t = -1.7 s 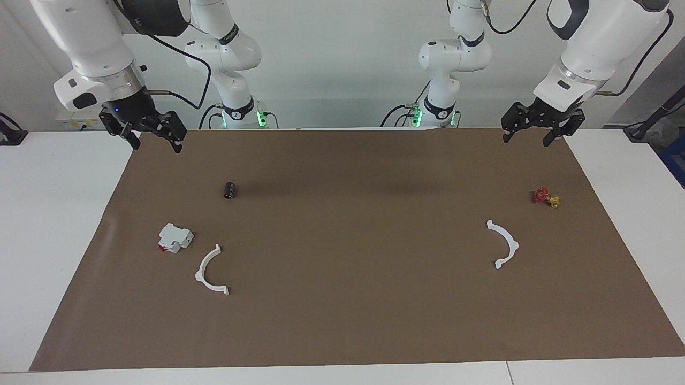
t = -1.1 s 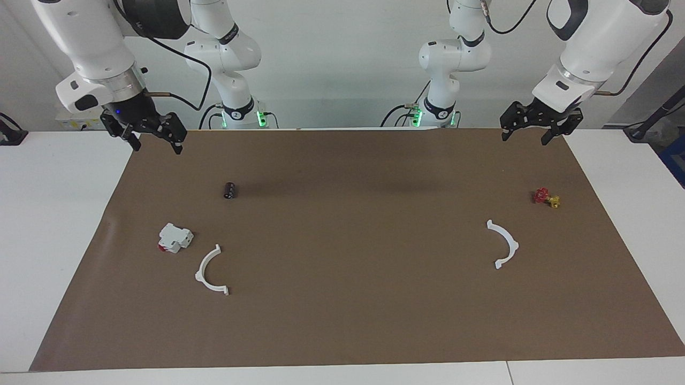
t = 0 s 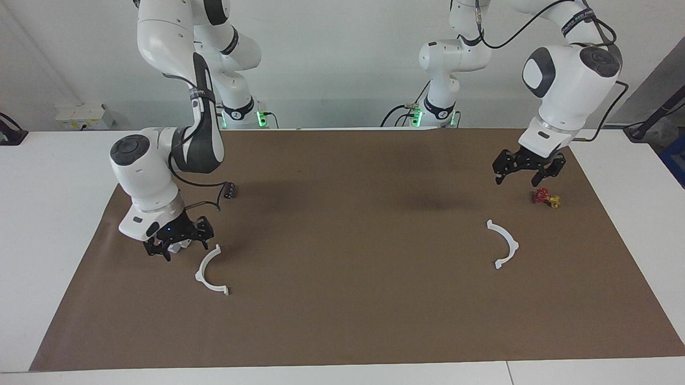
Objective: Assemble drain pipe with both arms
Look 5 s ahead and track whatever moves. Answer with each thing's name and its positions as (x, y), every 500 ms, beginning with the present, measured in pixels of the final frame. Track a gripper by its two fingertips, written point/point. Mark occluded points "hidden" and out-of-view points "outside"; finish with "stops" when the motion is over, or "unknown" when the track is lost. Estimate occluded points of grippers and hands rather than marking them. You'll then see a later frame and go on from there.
white half-ring pipe clamp: (210, 269) (210, 269) (210, 269) (212, 268) (229, 255) (276, 239) (323, 225) (345, 222) (340, 224) stops
white half-ring pipe clamp: (504, 244) (504, 244) (504, 244) (504, 244) (504, 244) (506, 244) (510, 243) (512, 236) (470, 231) (419, 229) (390, 227)
robot's left gripper: (501, 181)/(534, 183) (506, 217)/(537, 218) (502, 233)/(531, 234) (501, 243)/(528, 243) (506, 246)/(529, 246) (510, 248)/(526, 247) (516, 248)/(522, 248) (527, 236)/(534, 236) (476, 235)/(482, 235) (426, 231)/(433, 231) (396, 229)/(402, 228)
robot's right gripper: (169, 258)/(204, 248) (178, 277)/(209, 265) (186, 281)/(210, 270) (196, 280)/(205, 276) (207, 272)/(215, 269) (265, 233)/(272, 233) (313, 225)/(320, 225) (331, 226)/(338, 225) (327, 227)/(333, 226) (325, 227)/(334, 226) (289, 223)/(321, 222)

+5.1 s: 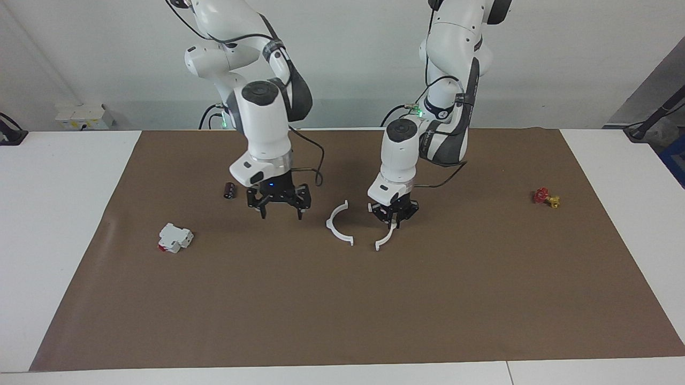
white half-ring pipe clamp: (384, 226) (373, 225) (366, 223) (364, 222) stops
robot's left gripper: (390, 228)/(396, 227) (378, 227)/(384, 227) (371, 225)/(377, 225) (370, 226)/(376, 225) (369, 225)/(375, 225) (367, 224)/(373, 224) (366, 223)/(372, 223) (366, 223)/(372, 223) (358, 223)/(380, 221) (365, 224)/(394, 220) (402, 206)/(432, 204)
robot's right gripper: (265, 217)/(299, 218) (190, 188)/(227, 191) (134, 150)/(171, 157) (136, 141)/(174, 147) stops

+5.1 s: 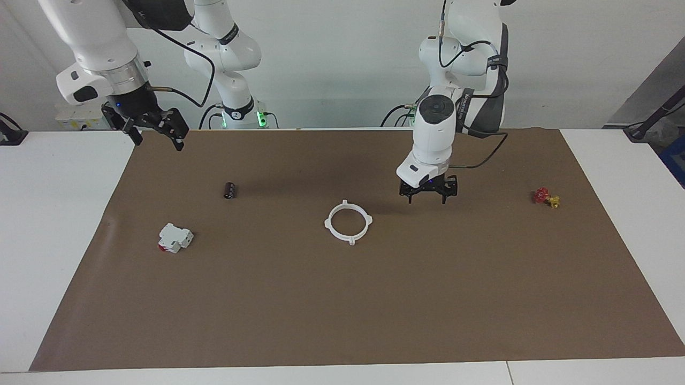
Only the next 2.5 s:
robot's left gripper: (412, 202)/(442, 202) (450, 190)/(481, 192) (490, 183)/(521, 185) (524, 161)/(560, 161) (539, 140)/(577, 140) (538, 138)/(576, 138)

